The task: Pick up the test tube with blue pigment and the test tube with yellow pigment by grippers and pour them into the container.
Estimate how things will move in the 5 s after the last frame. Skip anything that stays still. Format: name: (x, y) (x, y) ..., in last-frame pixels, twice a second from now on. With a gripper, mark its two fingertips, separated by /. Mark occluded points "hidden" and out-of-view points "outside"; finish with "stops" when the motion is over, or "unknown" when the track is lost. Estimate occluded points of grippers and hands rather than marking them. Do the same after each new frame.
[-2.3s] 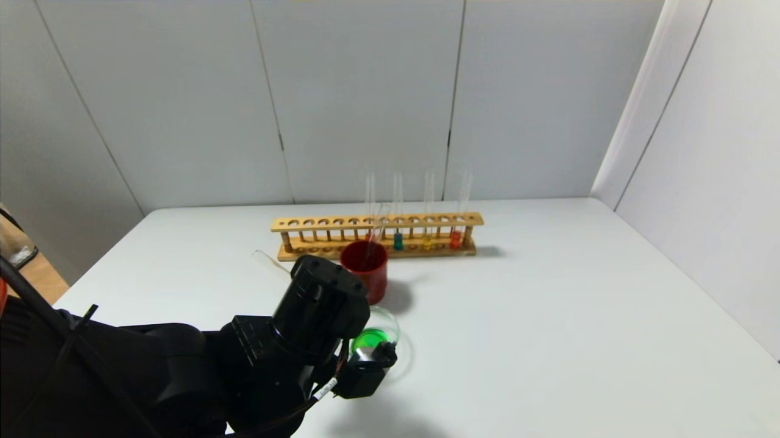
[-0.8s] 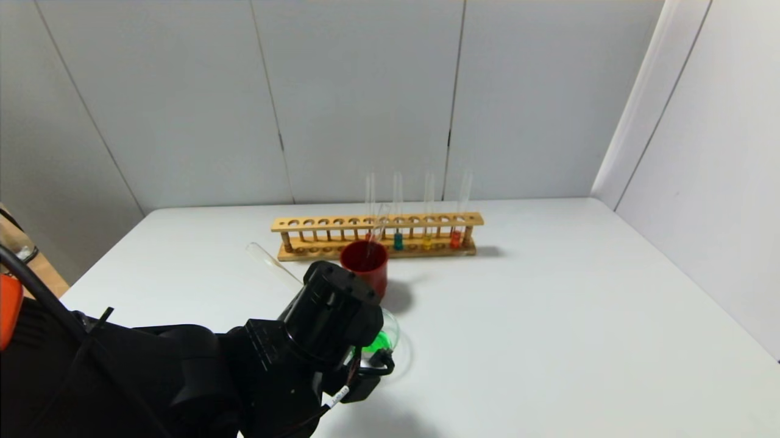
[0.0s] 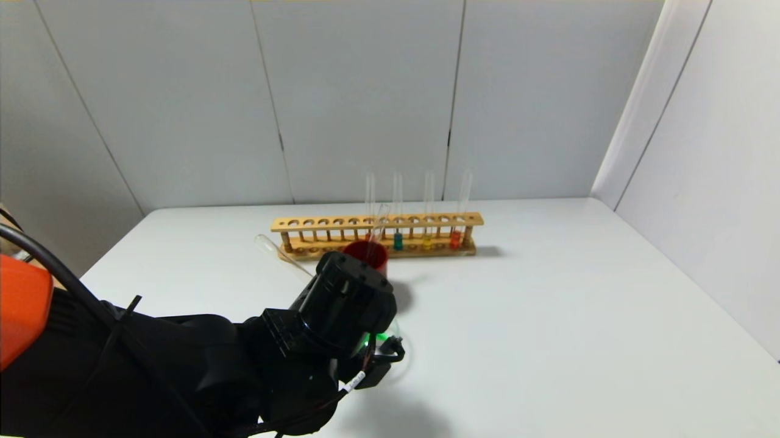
clear glass test tube: (306, 274) (307, 274) (299, 262) (288, 248) hidden hidden (297, 178) (322, 190) (348, 203) (358, 212) (360, 222)
robot's left gripper: (324, 282)/(319, 290) (326, 283)/(321, 290) (328, 274)/(323, 282) (313, 244)/(313, 253) (318, 221)/(324, 229) (295, 185)/(305, 189) (305, 160)/(314, 163) (344, 159)/(353, 162) (354, 186)/(362, 189) (360, 199)/(368, 202) (363, 210)/(370, 212)

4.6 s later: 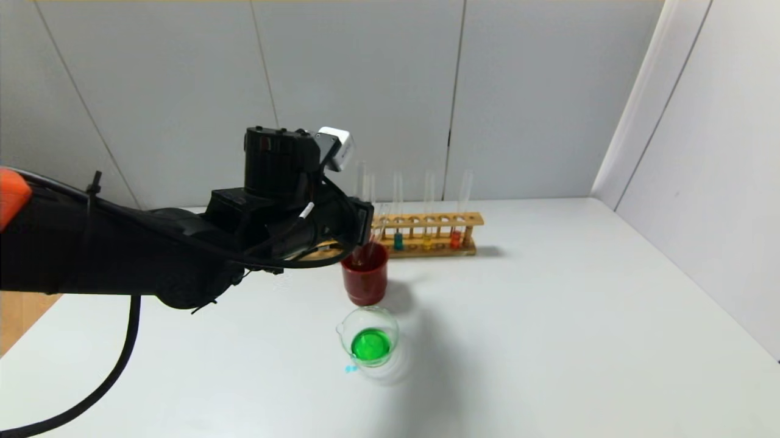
clear glass test tube: (360, 214) (360, 224) (361, 235) (362, 245) stops
robot's left gripper: (363, 198)/(370, 200) (363, 214)/(370, 216) (358, 222)/(375, 228) (341, 214)/(391, 232) (253, 153)/(315, 168) (97, 152)/(184, 163) (38, 203)/(132, 218) outside/(79, 263) outside/(9, 363) outside outside

